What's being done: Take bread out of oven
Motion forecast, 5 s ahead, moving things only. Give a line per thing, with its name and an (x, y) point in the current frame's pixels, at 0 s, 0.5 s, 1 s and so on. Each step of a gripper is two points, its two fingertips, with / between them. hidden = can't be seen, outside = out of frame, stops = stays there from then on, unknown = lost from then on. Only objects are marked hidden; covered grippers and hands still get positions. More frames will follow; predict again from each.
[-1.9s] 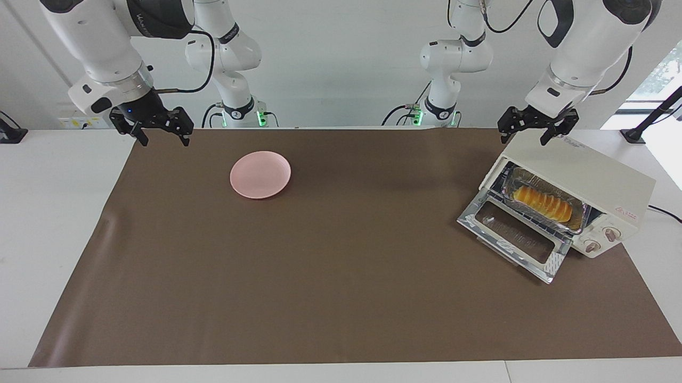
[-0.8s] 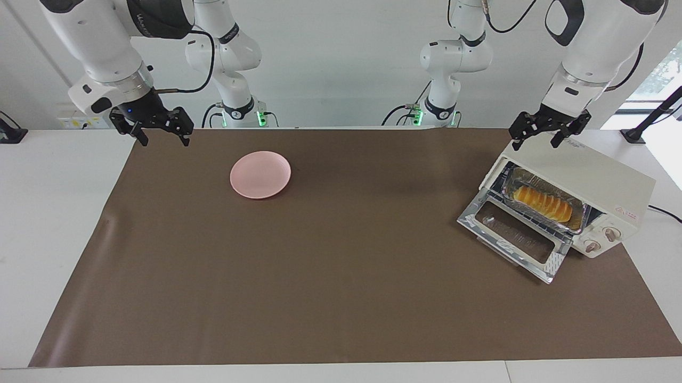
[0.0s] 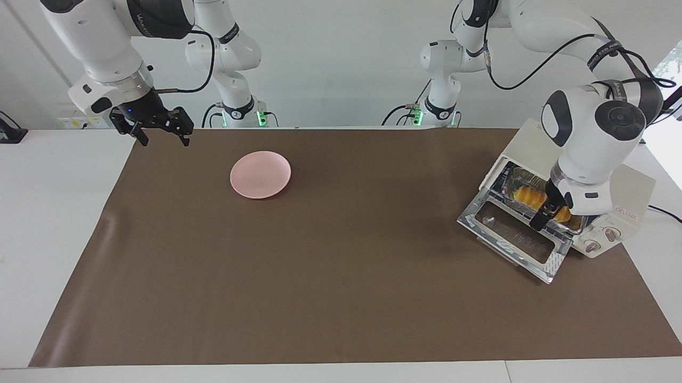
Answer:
ridged yellow bread loaf: (542, 203) (542, 203) (542, 203) (540, 208) (531, 220) (487, 227) (425, 227) (363, 228) (361, 228) stops
foil tray: (545, 201) (545, 201) (545, 201) (542, 204) (532, 216) (489, 223) (428, 223) (367, 222) (364, 223) (361, 223) (358, 223)
robot's left gripper: (538, 227)/(557, 204) (542, 237)/(553, 209) (536, 240)/(544, 213) (531, 230)/(535, 219) (532, 234)/(532, 234) (447, 243)/(448, 242) (360, 218)/(361, 218) (344, 227)/(345, 227) (328, 226)/(343, 227) (383, 201)/(418, 197) (465, 183)/(501, 176)
robot's right gripper: (147, 143)/(186, 143) (147, 143)/(186, 143) (147, 143)/(186, 143) (147, 143)/(186, 143) (147, 143)/(186, 143) (147, 143)/(186, 143) (147, 143)/(186, 143) (147, 143)/(186, 143) (147, 143)/(186, 143) (147, 143)/(186, 143) (165, 149)/(204, 147)

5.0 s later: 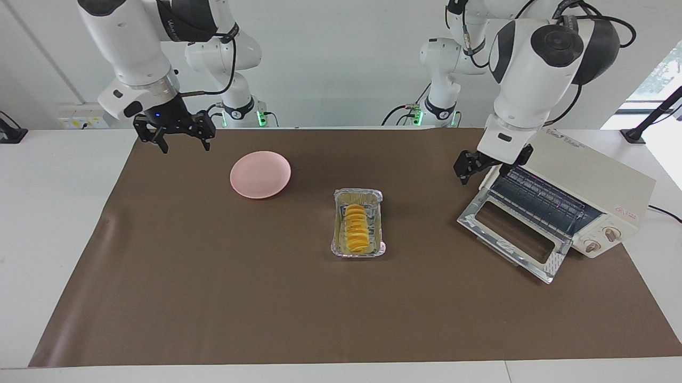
ridged yellow bread loaf: (357, 229) (357, 229) (357, 229) (357, 229) (357, 229) (357, 228) (344, 234) (279, 254) (251, 254) (253, 249) (256, 247)
foil tray: (358, 223) (358, 223) (358, 223) (358, 223) (358, 223) (357, 222) (346, 230) (280, 248) (249, 249) (251, 244) (255, 243)
robot's left gripper: (465, 182)/(501, 175) (502, 168)/(536, 162) (505, 165)/(538, 161) (504, 141)/(539, 140) stops
robot's right gripper: (166, 150)/(204, 148) (234, 172)/(269, 167) (301, 200)/(332, 199) (315, 217)/(344, 220) (318, 226)/(346, 230) (328, 225)/(343, 227) (330, 230)/(331, 231) (257, 257)/(257, 257) (225, 255)/(226, 255) (234, 249)/(234, 249) (227, 248)/(242, 246)

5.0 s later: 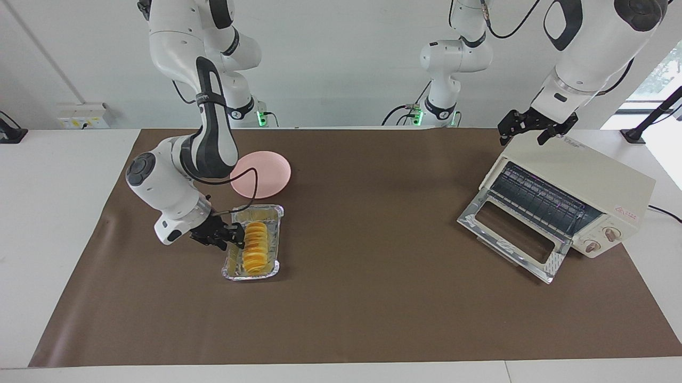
ridged yellow bread loaf: (256, 247) (256, 247) (256, 247) (256, 247) (256, 247) (251, 235) (246, 190) (258, 171) (266, 169) stops
robot's right gripper: (227, 247)/(242, 246) (216, 243)/(248, 241) (232, 248)/(262, 248) (243, 247)/(270, 247) (251, 247)/(263, 247) (248, 237)/(252, 237) (239, 186)/(242, 186) (264, 170)/(266, 170) stops

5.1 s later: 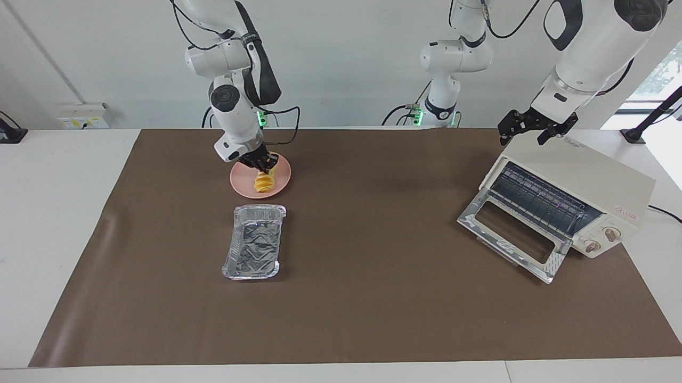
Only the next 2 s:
robot's right gripper: (264, 172)/(266, 173) (256, 172)/(272, 173) (223, 156)/(253, 157) (180, 141)/(217, 140) (165, 148)/(203, 147)

